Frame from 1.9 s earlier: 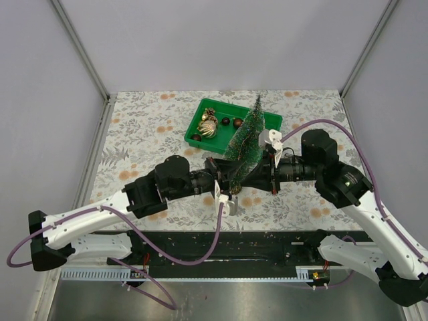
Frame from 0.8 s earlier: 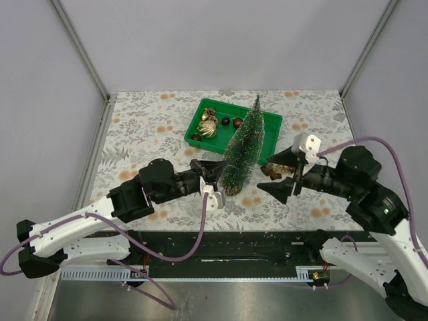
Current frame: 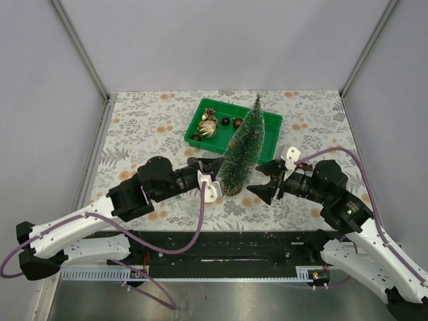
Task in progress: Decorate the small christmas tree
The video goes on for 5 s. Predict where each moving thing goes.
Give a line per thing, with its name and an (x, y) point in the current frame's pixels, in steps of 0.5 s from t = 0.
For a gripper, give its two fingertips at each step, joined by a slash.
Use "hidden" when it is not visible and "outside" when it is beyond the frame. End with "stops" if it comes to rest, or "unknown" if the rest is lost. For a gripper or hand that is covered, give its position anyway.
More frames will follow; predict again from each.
robot's left gripper: (225, 159)/(225, 159) (226, 156)/(226, 156) (225, 154)/(225, 154) (218, 148)/(221, 155) (215, 150)/(218, 157) (215, 150)/(218, 157) (215, 151)/(218, 158) (216, 152)/(218, 158) (216, 152)/(218, 158) stops
robot's right gripper: (246, 186)/(255, 168) (244, 178)/(250, 167) (249, 171)/(249, 171) (248, 140)/(248, 140) (229, 106)/(229, 106) (240, 87)/(240, 87) (247, 82)/(247, 82) (251, 82)/(251, 82) (262, 114)/(262, 114) (271, 148)/(271, 148) (257, 164)/(257, 164)

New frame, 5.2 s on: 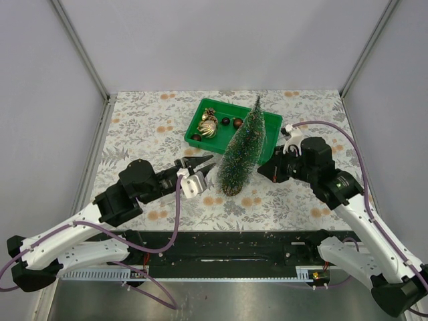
robot's left gripper: (214, 157)/(216, 162) (214, 158)/(216, 163) (214, 158)/(216, 164) (214, 158)/(216, 164) (213, 157)/(216, 163) (209, 154)/(212, 161) (199, 138)/(213, 160) (179, 115)/(201, 135) (162, 124)/(183, 137) (158, 131)/(178, 142) (157, 133)/(177, 145)
robot's right gripper: (258, 170)/(258, 170) (242, 178)/(242, 178) (233, 178)/(233, 178) (230, 182)/(230, 182) (226, 180)/(227, 180) (228, 191)/(234, 190) (240, 193)/(249, 189) (263, 161)/(284, 158) (272, 167)/(294, 170) (303, 164)/(321, 172) (293, 169)/(308, 180)

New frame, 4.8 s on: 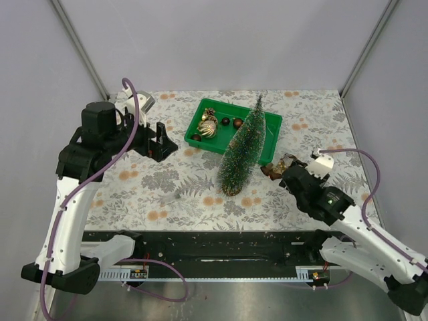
brown bow and gold bead garland: (286, 168) (286, 168) (286, 168) (286, 168) (286, 168) (286, 168) (290, 166) (294, 164) (308, 143) (312, 128) (300, 136)
robot's left gripper: (157, 134)/(177, 145) (157, 135)/(177, 147) (157, 137)/(177, 148) (156, 137)/(176, 149) (154, 138)/(175, 151) (154, 139)/(174, 152) (155, 142)/(175, 154) (155, 142)/(175, 155) (157, 144)/(176, 158) (175, 142)/(186, 167) (210, 145)/(216, 173)
robot's right gripper: (287, 175)/(304, 183) (283, 167)/(296, 177) (289, 171)/(293, 176) (303, 167)/(303, 167) (298, 163)/(308, 173) (295, 163)/(304, 173) (295, 159)/(300, 164) (304, 147)/(304, 147) (334, 106)/(334, 106) (317, 103)/(317, 103) (313, 106)/(313, 106)

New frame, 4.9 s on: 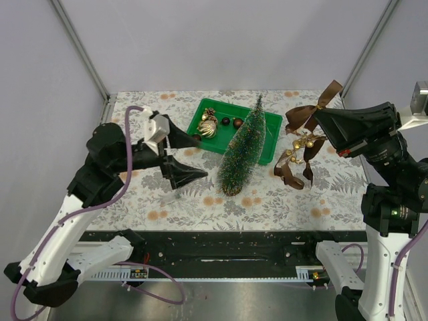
brown bow and gold bead garland: (304, 138) (286, 126) (265, 132) (244, 138) (245, 141) (256, 138) (254, 137) (251, 139) (249, 142) (247, 145) (246, 147)
robot's left gripper: (202, 143)/(208, 171) (224, 130)/(234, 158) (228, 138)/(237, 166) (240, 152)/(242, 161) (234, 150)/(236, 154) (246, 135)/(248, 138) (241, 140)/(243, 144) (230, 143)/(232, 147) (226, 139)/(230, 145) (225, 140)/(232, 153) (223, 144)/(231, 157)
robot's right gripper: (314, 106)/(314, 106) (280, 102)/(280, 102) (253, 111)/(253, 111) (239, 122)/(239, 122) (258, 128)/(258, 128) (274, 125)/(274, 125) (273, 118)/(273, 118) (269, 118)/(269, 118) (268, 126)/(268, 126) (261, 133)/(266, 132) (258, 138)/(265, 137)

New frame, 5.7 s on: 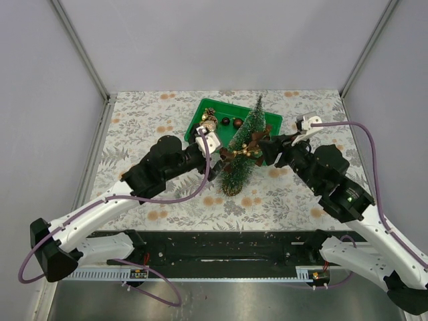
small green Christmas tree: (242, 150) (242, 150) (242, 150) (242, 150) (242, 150) (242, 150) (239, 153) (233, 160) (215, 165) (208, 160) (213, 160)
brown bow and gold bead garland: (246, 150) (247, 150) (247, 150) (247, 150) (247, 150) (247, 150) (242, 154) (232, 162) (215, 167) (211, 163) (217, 164)
robot's left gripper: (214, 139)/(229, 162) (198, 124)/(218, 145) (175, 109)/(197, 120) (157, 116)/(179, 123) (161, 123)/(181, 131) (161, 131)/(181, 139) (162, 131)/(182, 139) (162, 132)/(182, 140) (160, 132)/(181, 141) (172, 138)/(189, 144) (183, 130)/(196, 138)
robot's right gripper: (259, 141)/(271, 136) (270, 133)/(284, 128) (284, 143)/(297, 143) (259, 168)/(272, 168) (233, 199)/(245, 196) (231, 184)/(244, 183) (233, 184)/(233, 184) (213, 189)/(213, 189) (208, 199)/(208, 199) (210, 200)/(210, 200) (205, 204)/(211, 199)

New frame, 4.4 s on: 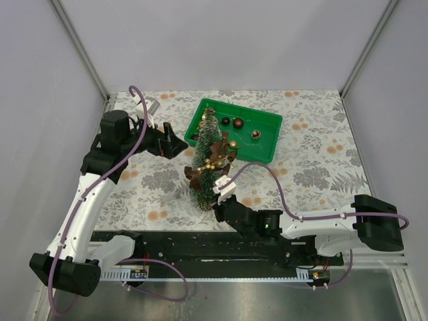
robot's left gripper: (170, 137)/(187, 144) (182, 131)/(195, 138) (181, 131)/(194, 139) (172, 131)/(188, 136) (167, 129)/(185, 134) (179, 130)/(192, 138) (200, 131)/(208, 141) (204, 144)/(209, 153) (207, 150)/(207, 151) (197, 158)/(197, 158) (193, 156)/(193, 156)
robot's right gripper: (210, 199)/(210, 199) (206, 203)/(210, 200) (199, 208)/(216, 194) (193, 222)/(210, 200) (184, 203)/(196, 169) (244, 111)/(272, 106) (274, 141)/(296, 148) (265, 148)/(285, 155) (262, 151)/(280, 157) (266, 152)/(282, 157) (271, 155)/(285, 160)

